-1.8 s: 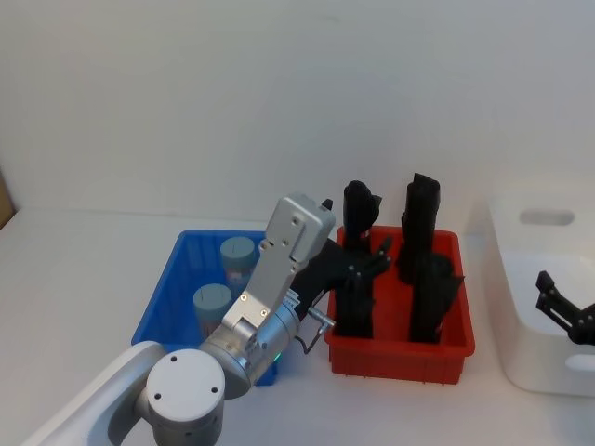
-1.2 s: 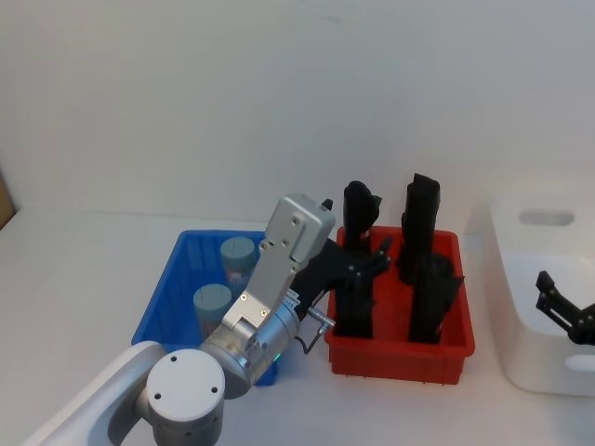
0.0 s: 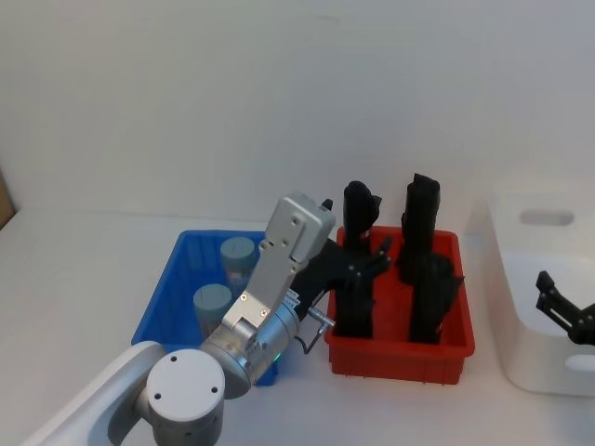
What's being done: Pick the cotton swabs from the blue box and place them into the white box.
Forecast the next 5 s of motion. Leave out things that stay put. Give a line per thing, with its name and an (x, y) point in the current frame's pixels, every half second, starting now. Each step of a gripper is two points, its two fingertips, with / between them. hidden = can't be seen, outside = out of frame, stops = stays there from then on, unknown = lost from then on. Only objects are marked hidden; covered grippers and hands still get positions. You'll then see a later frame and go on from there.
robot's right gripper: (541, 278)/outside (541, 278)/outside (541, 278)/outside (541, 278)/outside (530, 279)/outside (491, 296)/(550, 272) (458, 300)/(513, 277) (432, 301)/(487, 279) (409, 297)/(463, 277) (396, 293)/(450, 274) (401, 287)/(437, 276)

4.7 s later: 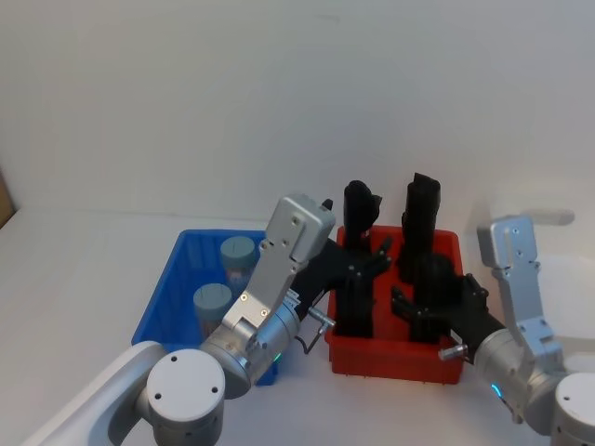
black roll of garbage bags: (431, 298) (431, 286) (431, 274) (470, 246) (535, 207) (588, 200) (582, 275) (582, 282) (584, 284) stops
robot's left gripper: (328, 209)/(385, 244) (328, 209)/(385, 244) (328, 209)/(385, 244) (328, 209)/(385, 244) (328, 209)/(385, 244) (328, 209)/(385, 244) (328, 209)/(385, 244) (314, 207)/(371, 241) (245, 211)/(305, 240) (172, 249)/(233, 267) (157, 269)/(215, 285)
robot's right gripper: (396, 291)/(445, 275) (405, 286)/(432, 277) (408, 266)/(432, 258) (438, 194)/(464, 188) (526, 145)/(555, 142) (576, 173)/outside (576, 197)/outside (567, 206)/outside stops

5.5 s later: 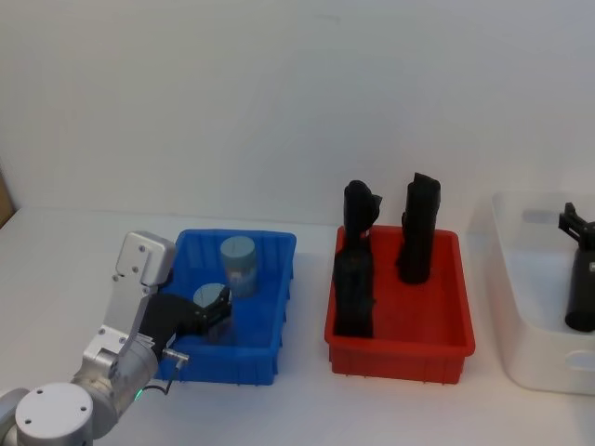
cotton swab jar with light blue lid: (215, 313) (215, 313) (215, 313) (215, 313) (215, 313) (223, 302) (255, 253) (295, 201) (363, 139) (422, 111) (433, 111)
robot's left gripper: (169, 278)/(222, 297) (182, 282)/(232, 304) (190, 287)/(238, 308) (198, 290)/(236, 307) (202, 292)/(234, 306) (208, 277)/(241, 291) (235, 228)/(269, 246) (283, 169)/(317, 192) (352, 105)/(387, 137) (414, 75)/(447, 115) (428, 72)/(461, 111)
robot's right gripper: (568, 209)/outside (568, 209)/outside (568, 209)/outside (568, 209)/outside (568, 209)/outside (568, 209)/outside (557, 202)/outside (511, 182)/(573, 166) (451, 178)/(508, 153) (426, 192)/(478, 163) (426, 187)/(480, 156)

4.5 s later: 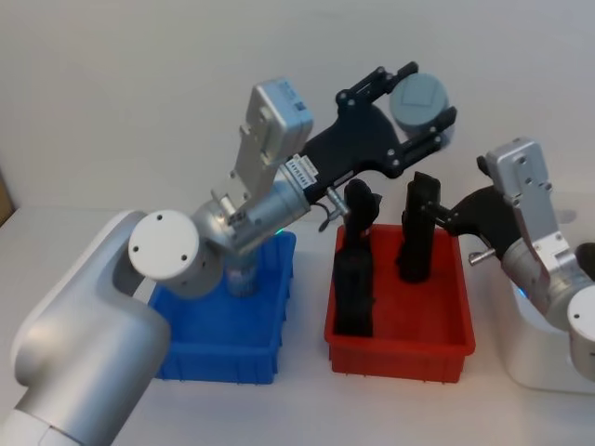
cotton swab jar with light blue lid: (422, 111) (433, 111) (443, 110) (448, 120) (448, 134) (446, 144) (446, 148) (445, 152) (447, 152) (449, 151) (456, 149)
robot's left gripper: (414, 75)/(447, 115) (428, 72)/(461, 111) (433, 75)/(466, 112) (439, 84)/(472, 120) (438, 103)/(471, 137) (436, 110)/(469, 143) (438, 112)/(470, 146) (436, 119)/(468, 152) (436, 121)/(468, 154) (435, 121)/(468, 155) (428, 116)/(474, 164)
robot's right gripper: (426, 192)/(478, 163) (426, 187)/(480, 156) (435, 185)/(490, 151) (432, 178)/(489, 143) (428, 174)/(487, 138) (426, 177)/(484, 138) (424, 184)/(481, 141) (425, 181)/(482, 139) (433, 172)/(475, 141) (435, 170)/(473, 142) (437, 168)/(475, 141)

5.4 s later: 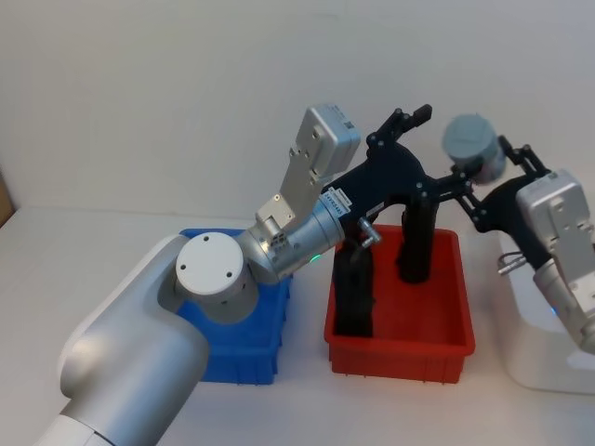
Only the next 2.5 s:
cotton swab jar with light blue lid: (474, 149) (529, 157) (591, 179) (593, 184) (558, 251) (536, 291)
robot's right gripper: (460, 168)/(499, 144) (515, 177)/(556, 160) (575, 199)/outside (587, 196)/outside (570, 181)/outside (562, 177)/outside

